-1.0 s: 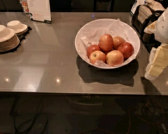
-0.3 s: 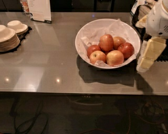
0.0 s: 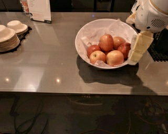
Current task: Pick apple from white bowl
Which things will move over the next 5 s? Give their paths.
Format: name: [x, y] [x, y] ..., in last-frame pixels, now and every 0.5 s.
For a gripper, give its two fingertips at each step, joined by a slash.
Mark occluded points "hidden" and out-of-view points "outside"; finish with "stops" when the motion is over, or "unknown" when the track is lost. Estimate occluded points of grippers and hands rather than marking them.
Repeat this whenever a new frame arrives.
robot gripper with yellow fingers: [132, 63]/[127, 21] [124, 58]/[119, 19] [120, 54]/[118, 17] [116, 49]/[117, 15] [112, 47]/[115, 15] [111, 48]/[115, 17] [111, 49]/[114, 18] [109, 50]/[113, 21] [107, 51]/[113, 24] [107, 51]/[109, 31] [107, 50]/[106, 35]

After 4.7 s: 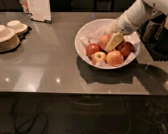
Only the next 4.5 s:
red-yellow apple: [105, 42] [105, 41] [105, 41] [105, 41] [105, 39] [106, 36] [106, 31] [106, 25] [105, 19] [105, 15]
robot gripper with yellow fingers: [107, 51]/[107, 34] [107, 50]/[106, 36] [107, 49]/[106, 36] [107, 49]/[106, 36] [107, 47]/[106, 34] [108, 44]/[107, 31] [109, 39]/[108, 26] [108, 34]/[107, 21] [108, 29]/[107, 15] [107, 25]/[106, 11]

